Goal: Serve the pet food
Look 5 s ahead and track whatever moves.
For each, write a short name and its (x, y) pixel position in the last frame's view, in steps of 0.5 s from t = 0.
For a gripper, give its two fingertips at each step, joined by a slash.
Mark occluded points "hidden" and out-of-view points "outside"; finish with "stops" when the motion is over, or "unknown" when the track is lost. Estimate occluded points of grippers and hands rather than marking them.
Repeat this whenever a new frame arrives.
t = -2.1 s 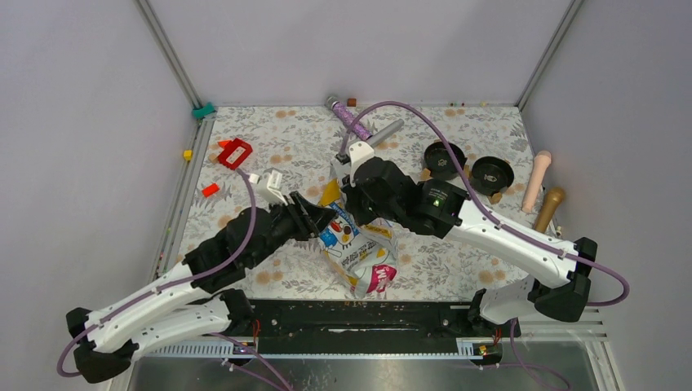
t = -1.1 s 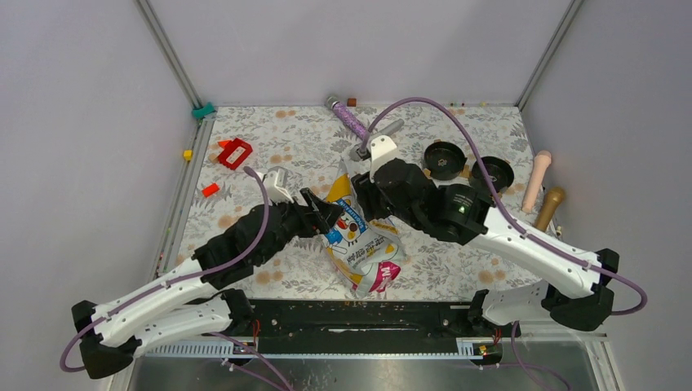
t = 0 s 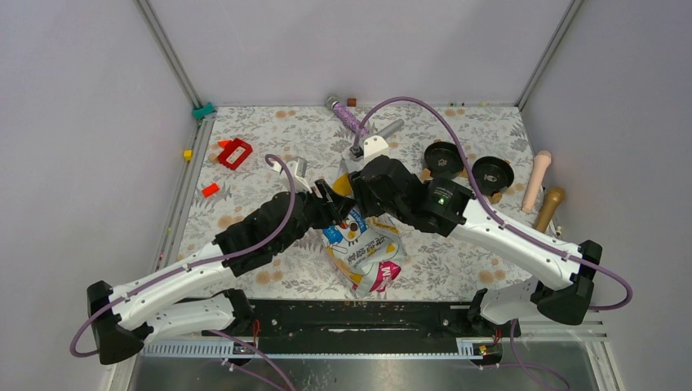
robot's left gripper: (337, 202)/(353, 200) (344, 201)/(355, 200) (348, 203)/(357, 202) (307, 166)/(335, 163) (321, 157)/(344, 179) (342, 152)/(350, 179) (364, 173)/(364, 187) (360, 187)/(360, 188) (357, 177)/(357, 178) (354, 173)/(355, 173) (355, 172)/(355, 172)
robot's right gripper: (357, 199)/(372, 192) (359, 198)/(371, 192) (369, 190)/(369, 190) (372, 191)/(372, 191) (366, 197)/(371, 194) (364, 196)/(372, 192) (364, 194)/(372, 190) (368, 198)/(376, 194) (363, 201)/(372, 196) (359, 190)/(372, 184) (359, 190)/(372, 184)

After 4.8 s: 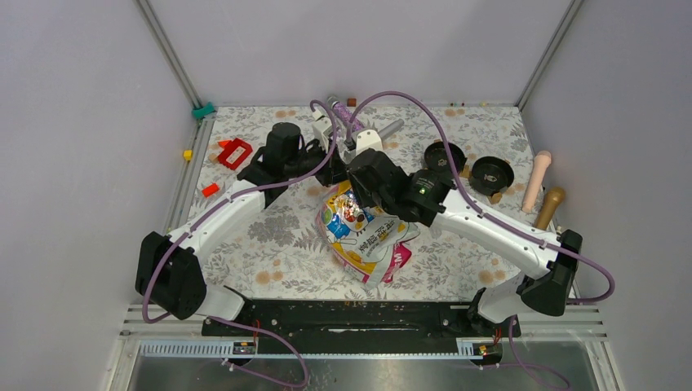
robot's right gripper: (359, 190)/(372, 184) (367, 182)/(378, 178) (376, 178)/(384, 175) (375, 181)/(386, 176) (367, 185)/(376, 176) (364, 191)/(376, 177) (368, 188)/(382, 177) (372, 184)/(386, 175) (376, 182)/(386, 174) (382, 186)/(392, 177) (368, 184)/(375, 176)

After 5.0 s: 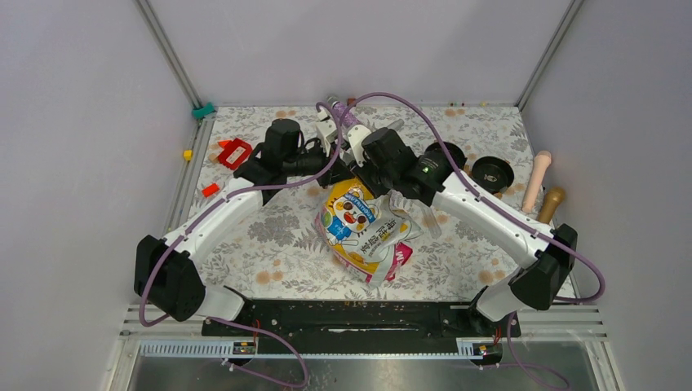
robot's left gripper: (355, 174)/(355, 174) (355, 174)/(355, 175) (355, 175)/(355, 175) (355, 176)/(355, 176) (355, 176)/(355, 177) (356, 177)/(356, 177) (355, 179)/(355, 179) (351, 186)/(351, 186) (351, 189)/(351, 189) stops
robot's right gripper: (368, 184)/(375, 176) (377, 180)/(388, 170) (377, 183)/(386, 175) (375, 180)/(383, 173) (367, 183)/(373, 176) (377, 177)/(385, 170) (373, 182)/(380, 175) (374, 191)/(378, 186) (376, 192)/(380, 187) (373, 188)/(375, 186) (371, 194)/(373, 191)

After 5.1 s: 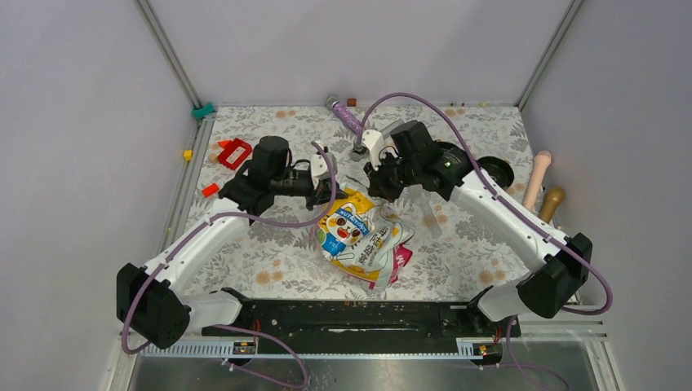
robot's left gripper: (349, 196)/(349, 196) (349, 188)/(350, 189) (357, 173)/(357, 173) (354, 182)/(354, 183) (349, 183)/(349, 184) (346, 183)/(346, 184) stops
robot's right gripper: (370, 193)/(370, 193) (362, 198)/(362, 198) (359, 189)/(359, 189) (372, 175)/(386, 169) (370, 186)/(384, 179) (356, 179)/(369, 174) (352, 175)/(365, 171) (352, 179)/(364, 175) (350, 179)/(363, 176) (355, 178)/(367, 176) (359, 181)/(370, 178)

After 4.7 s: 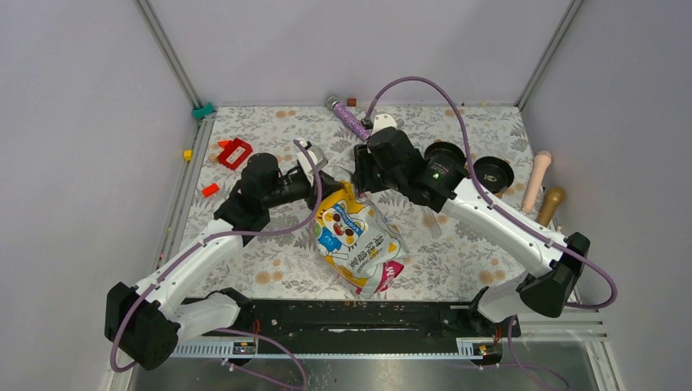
robot's left gripper: (344, 184)/(344, 184) (342, 186)/(343, 186) (340, 188)/(340, 188) (343, 193)/(343, 193) (334, 178)/(343, 190) (312, 188)/(331, 198) (336, 220)/(350, 219) (332, 213)/(332, 213) (311, 211)/(311, 211) (286, 204)/(305, 201) (305, 206)/(339, 204)
robot's right gripper: (356, 179)/(367, 176) (356, 185)/(367, 182) (346, 192)/(355, 188) (376, 211)/(384, 207) (368, 214)/(368, 214) (359, 222)/(359, 222) (350, 223)/(350, 223) (354, 220)/(354, 220) (389, 200)/(389, 200) (398, 203)/(398, 203) (385, 209)/(397, 204)

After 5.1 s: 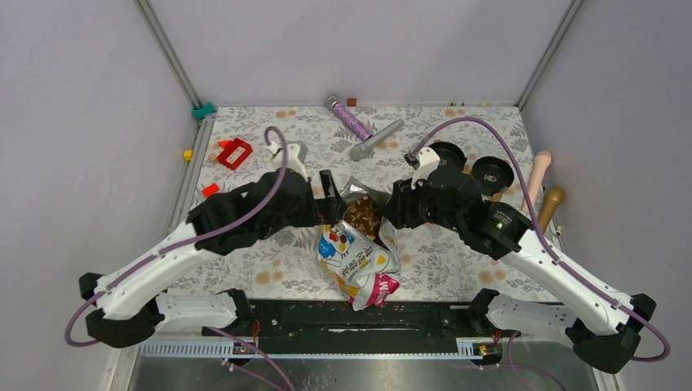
colorful pet food bag: (359, 243) (359, 244) (359, 245) (358, 249) (352, 242) (338, 223) (334, 213) stops
robot's left gripper: (311, 208)/(346, 206) (323, 223)/(358, 225) (335, 227)/(346, 228) (324, 230)/(324, 230) (316, 227)/(316, 227) (292, 186)/(293, 186) (272, 172)/(308, 170) (241, 194)/(275, 190) (237, 201)/(270, 194) stops
robot's right gripper: (382, 211)/(394, 206) (375, 211)/(391, 207) (377, 218)/(393, 213) (409, 207)/(409, 207) (402, 196)/(402, 196) (379, 182)/(379, 182) (372, 181)/(404, 170) (417, 195)/(451, 193) (431, 176)/(461, 186) (432, 154)/(457, 169) (424, 181)/(451, 193)

